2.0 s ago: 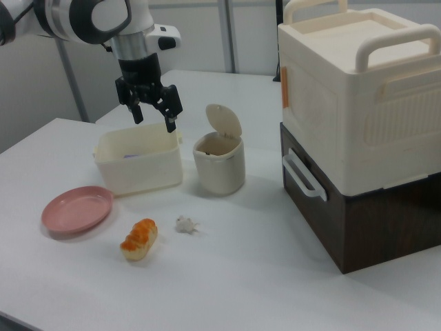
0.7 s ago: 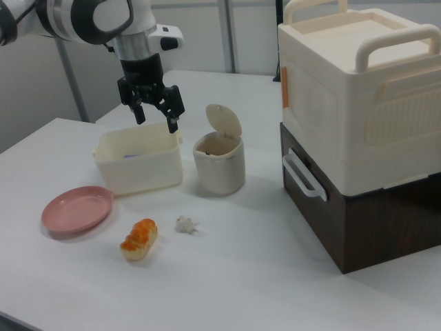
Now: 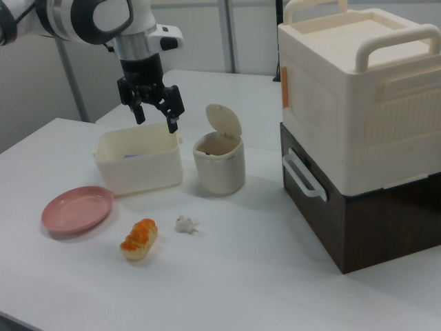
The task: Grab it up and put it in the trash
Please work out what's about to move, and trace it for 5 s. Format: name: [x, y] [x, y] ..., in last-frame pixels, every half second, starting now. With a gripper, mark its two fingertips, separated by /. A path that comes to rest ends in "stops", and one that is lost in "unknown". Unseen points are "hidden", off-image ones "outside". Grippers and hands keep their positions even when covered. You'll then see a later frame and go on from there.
crumpled white paper: [186, 225] [186, 225] [186, 225] [186, 225] [186, 225] [186, 225] [186, 225] [186, 225] [186, 225] [186, 225] [189, 206]
gripper: [173, 130]/[144, 123] [173, 130]/[144, 123] [173, 129]/[143, 122] [173, 129]/[143, 121] [170, 134]/[140, 128] [167, 162]/[139, 157] [184, 199]/[164, 192] [188, 218]/[168, 212] [192, 229]/[173, 223] [194, 230]/[177, 225] [190, 228]/[186, 227]

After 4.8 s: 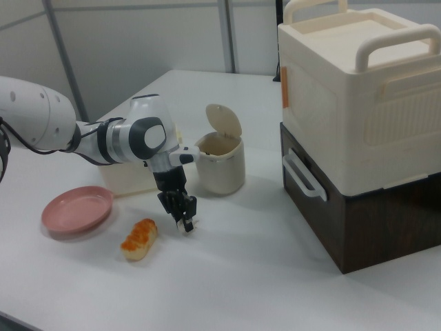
crumpled white paper: [186, 226] [193, 186] [199, 147] [204, 124] [208, 131] [213, 135] hidden hidden hidden hidden hidden
gripper: [190, 230]/[183, 228] [191, 216]/[188, 215] [189, 153]/[185, 152] [210, 123]/[207, 121] [210, 134]/[207, 132] [215, 138]/[212, 135] [217, 139]/[206, 130] [220, 136]/[202, 127] [212, 129]/[186, 124] [194, 119]/[165, 115] [177, 125]/[147, 117]

